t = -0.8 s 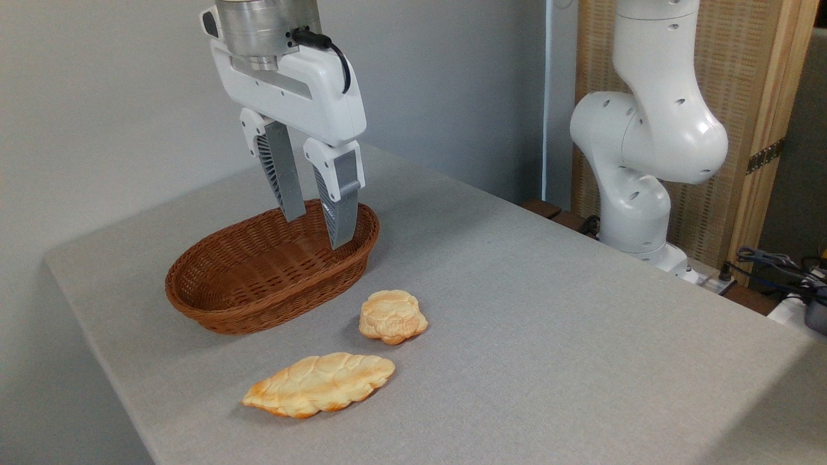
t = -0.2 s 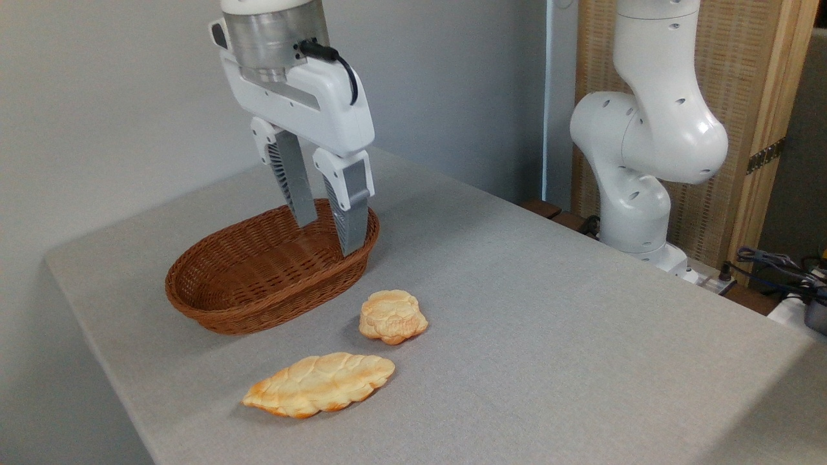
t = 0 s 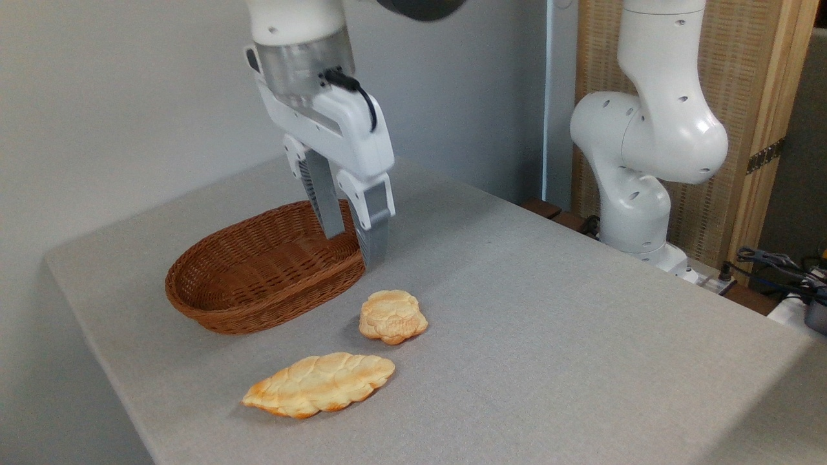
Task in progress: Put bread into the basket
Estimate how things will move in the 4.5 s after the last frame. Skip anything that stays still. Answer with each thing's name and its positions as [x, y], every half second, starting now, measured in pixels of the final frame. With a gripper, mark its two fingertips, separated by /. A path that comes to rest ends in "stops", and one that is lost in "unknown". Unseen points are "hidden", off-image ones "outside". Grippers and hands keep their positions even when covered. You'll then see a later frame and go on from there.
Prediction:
small round bread roll: [393, 316] [393, 316] [387, 311] [383, 307] [365, 283] [327, 254] [291, 267] [256, 280] stops
robot gripper: [335, 235]/[376, 266] [379, 297]/[412, 332] [375, 295]/[404, 326] [373, 296]/[396, 322] [356, 273]/[374, 296] [314, 239]/[335, 260] [273, 242]/[301, 265] [233, 245]/[266, 270] [256, 236]/[293, 265] [296, 230]/[340, 261]

